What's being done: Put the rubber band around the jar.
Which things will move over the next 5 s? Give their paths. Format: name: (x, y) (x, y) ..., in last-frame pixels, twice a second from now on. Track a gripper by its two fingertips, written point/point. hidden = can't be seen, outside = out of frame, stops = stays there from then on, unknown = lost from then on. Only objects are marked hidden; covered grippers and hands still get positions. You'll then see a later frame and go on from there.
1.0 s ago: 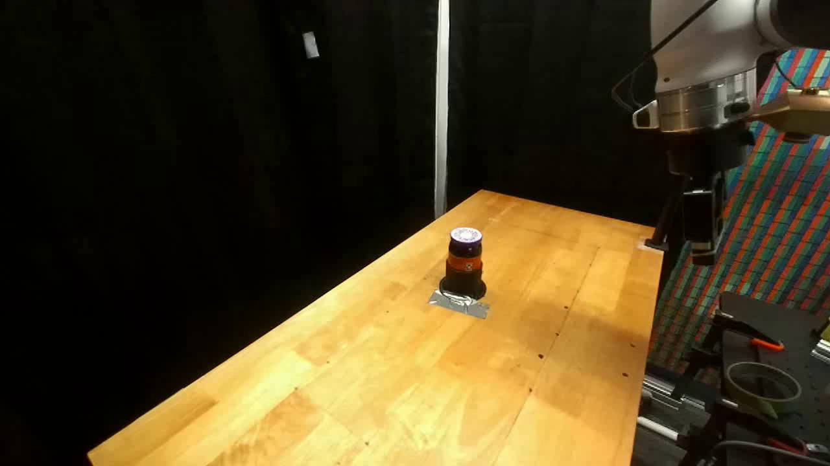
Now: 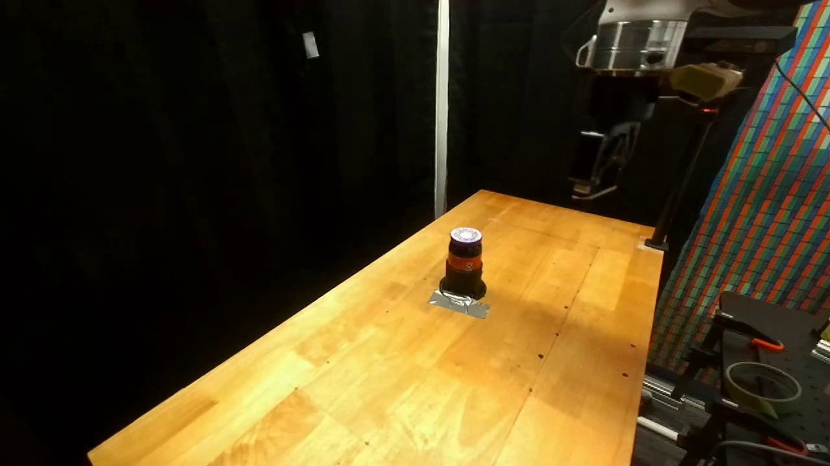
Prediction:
thin rubber band: (594, 194) (492, 167) (455, 192) (454, 222) (457, 237) (460, 237) (467, 239) (473, 242) (478, 250) (474, 253) (469, 250)
gripper: (608, 193)/(585, 209) (504, 166)/(472, 178) (468, 189)/(437, 202) (470, 220)/(439, 234) (473, 233)/(443, 248) (477, 234)/(446, 247) (480, 241)/(449, 253) (489, 244)/(456, 253) (504, 256)/(472, 264) (495, 263)/(479, 267) (493, 250)/(491, 250)

